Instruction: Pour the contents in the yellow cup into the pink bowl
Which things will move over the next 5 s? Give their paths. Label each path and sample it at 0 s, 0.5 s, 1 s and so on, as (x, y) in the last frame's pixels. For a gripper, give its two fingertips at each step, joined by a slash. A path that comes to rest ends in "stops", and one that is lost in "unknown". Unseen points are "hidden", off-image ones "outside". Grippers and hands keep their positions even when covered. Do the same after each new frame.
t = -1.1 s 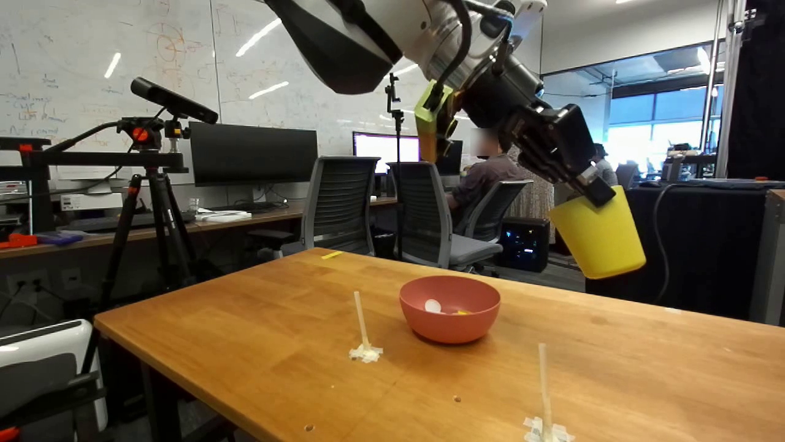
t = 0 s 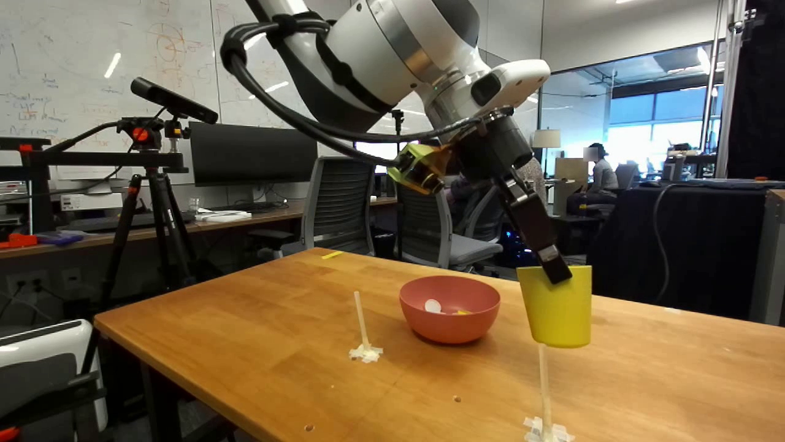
yellow cup: (557, 306) (553, 334) (575, 350) (587, 353) (600, 353) (609, 354) (616, 352) (594, 360) (583, 367) (588, 375) (593, 382)
gripper: (562, 280)/(561, 279) (558, 310)/(557, 309) (582, 327)/(581, 326) (596, 331)/(594, 330) (618, 330)/(615, 329) (623, 330)/(620, 329) (631, 327)/(628, 326) (608, 335)/(605, 334) (597, 341)/(595, 340) (602, 344)/(593, 340) (617, 344)/(580, 332)

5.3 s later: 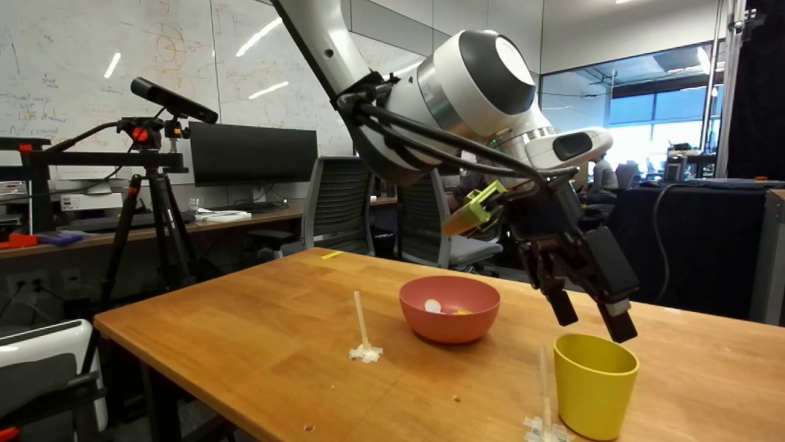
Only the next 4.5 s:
gripper: (623, 340)/(571, 325) (603, 315)/(547, 311) (512, 226)/(470, 241) (435, 192)/(396, 206) (377, 147)/(341, 159) (355, 115)/(319, 130) stops

